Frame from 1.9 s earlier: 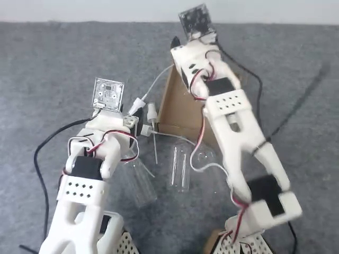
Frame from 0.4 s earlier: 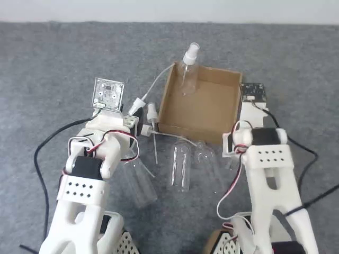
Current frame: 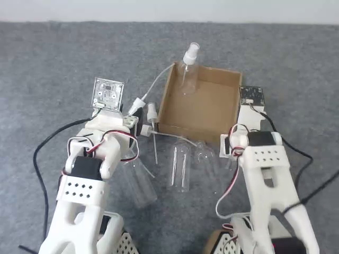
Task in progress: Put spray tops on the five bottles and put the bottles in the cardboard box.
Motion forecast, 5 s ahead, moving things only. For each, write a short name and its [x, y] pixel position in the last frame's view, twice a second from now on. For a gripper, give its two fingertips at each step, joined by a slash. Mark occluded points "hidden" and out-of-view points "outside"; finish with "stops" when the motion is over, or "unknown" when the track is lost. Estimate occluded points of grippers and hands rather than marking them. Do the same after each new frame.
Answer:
clear plastic bottle: [238, 179] [254, 176] [286, 164] [287, 165] [288, 164] [293, 163] stops
clear plastic bottle: [138, 179] [138, 179] [138, 179] [138, 179] [138, 179] [114, 185] hidden hidden [61, 198] [89, 201] [67, 192]
white spray top with tube: [130, 147] [130, 147] [130, 147] [130, 147] [130, 149] [113, 144] [99, 108] hidden hidden hidden hidden
left gripper: [122, 104]/[141, 108] [122, 104]/[141, 108] [101, 107]/[122, 107] [91, 121]/[112, 120] [99, 131]/[119, 128] [107, 125]/[117, 125] [96, 89]/[107, 89] [0, 113]/[10, 108] [42, 194]/[51, 190] [68, 187]/[77, 186] [29, 167]/[39, 166]
right gripper: [229, 163]/[249, 162] [239, 163]/[257, 165] [274, 170]/[290, 175] [279, 178]/[295, 173] [280, 177]/[296, 172] [284, 178]/[299, 173] stops

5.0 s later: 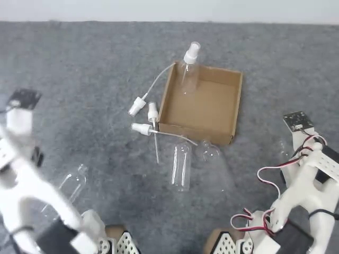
clear plastic bottle: [295, 163] [295, 163] [295, 163] [295, 163] [295, 163] [295, 163] [295, 163] hidden hidden [262, 122] [207, 129]
clear plastic bottle: [67, 192] [70, 193] [70, 193] [84, 177] [98, 162] [112, 146] stops
left gripper: [29, 167]/[39, 166] [10, 234]/[19, 235] [38, 230]/[47, 233] [50, 201]/[59, 205] [62, 172]/[71, 177] [74, 143]/[83, 148] [74, 128]/[84, 132] [74, 125]/[84, 128] [74, 124]/[84, 128] [77, 92]/[88, 92] [78, 49]/[91, 47]
right gripper: [284, 178]/[300, 173] [284, 178]/[300, 173] [284, 178]/[300, 173] [284, 178]/[300, 173] [284, 178]/[300, 173] [284, 178]/[300, 173] [282, 172]/[301, 168] [276, 156]/[298, 153] [271, 156]/[293, 151] [256, 129]/[277, 122] [193, 127]/[213, 116]

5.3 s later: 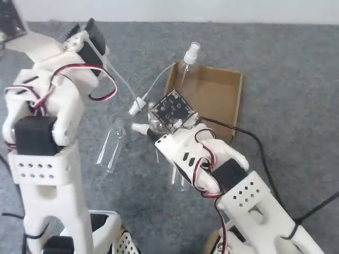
clear plastic bottle: [165, 134] [164, 134] [163, 134] [163, 134] [163, 133] [163, 133] [162, 135] [165, 131] [167, 128] stops
white spray top with tube: [114, 71] [120, 73] [125, 74] [127, 73] [125, 74] [137, 93] [149, 108] [156, 111] [159, 110] stops
left gripper: [79, 24]/[92, 19] [85, 26]/[99, 21] [91, 28]/[105, 23] [94, 26]/[108, 22] [92, 27]/[106, 23] [113, 53]/[126, 50] [133, 77]/[145, 76] [145, 84]/[156, 85] [144, 80]/[163, 81] [135, 77]/[158, 78] [124, 74]/[149, 75]
right gripper: [148, 131]/[169, 117] [146, 133]/[167, 119] [144, 136]/[165, 121] [144, 136]/[165, 121] [144, 135]/[165, 121] [145, 136]/[166, 122] [143, 135]/[163, 117] [147, 129]/[169, 112] [148, 125]/[171, 109] stops

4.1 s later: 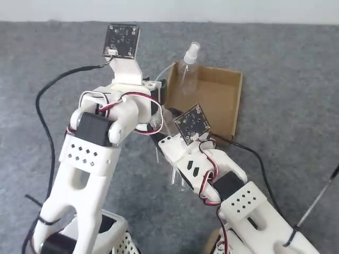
clear plastic bottle: [167, 128] [167, 128] [167, 128] [167, 128] [167, 128] [168, 118] [170, 104] [182, 108] [196, 106] [222, 78] [222, 79]
white spray top with tube: [159, 110] [159, 110] [159, 110] [159, 110] [159, 112] [161, 99] [165, 83] [178, 88] [193, 87] [223, 61] [223, 63]
left gripper: [143, 79]/[165, 80] [133, 76]/[156, 77] [122, 74]/[147, 75] [115, 72]/[141, 74] [118, 77]/[144, 77] [122, 96]/[150, 101] [126, 120]/[159, 130] [131, 120]/[163, 132] [133, 120]/[162, 131] [120, 115]/[140, 119] [120, 115]/[140, 119]
right gripper: [148, 124]/[171, 108] [148, 124]/[171, 108] [148, 124]/[171, 108] [148, 124]/[171, 109] [149, 125]/[171, 109] [150, 113]/[174, 99] [153, 98]/[179, 86] [166, 101]/[190, 91] [182, 97]/[205, 90] [209, 64]/[232, 62] [209, 66]/[232, 64]

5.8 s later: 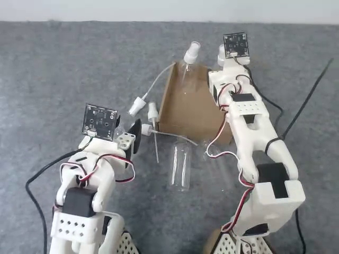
right gripper: [209, 69]/[232, 68] [209, 69]/[232, 68] [210, 69]/[235, 68] [212, 68]/[239, 68] [213, 60]/[239, 59] [210, 55]/[238, 53] [203, 98]/[228, 92] [196, 148]/[218, 139] [199, 179]/[220, 170] [204, 181]/[224, 173] [209, 197]/[226, 189]

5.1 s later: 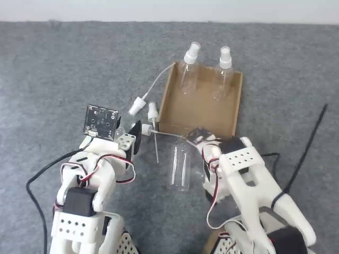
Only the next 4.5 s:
clear plastic bottle: [214, 170] [227, 153] [296, 144] stops
white spray top with tube: [148, 93] [148, 93] [148, 93] [148, 93] [148, 93] [136, 92] [124, 91] [110, 94] [85, 111] [66, 125]
left gripper: [120, 116]/[140, 120] [111, 112]/[132, 114] [113, 102]/[135, 104] [118, 103]/[139, 97] [129, 92]/[147, 94] [122, 91]/[137, 92] [115, 90]/[127, 90] [99, 93]/[108, 92] [44, 111]/[53, 109] [1, 127]/[8, 124]
right gripper: [210, 201]/[227, 193] [229, 174]/[245, 162] [284, 160]/[302, 149] [283, 160]/[300, 150] stops

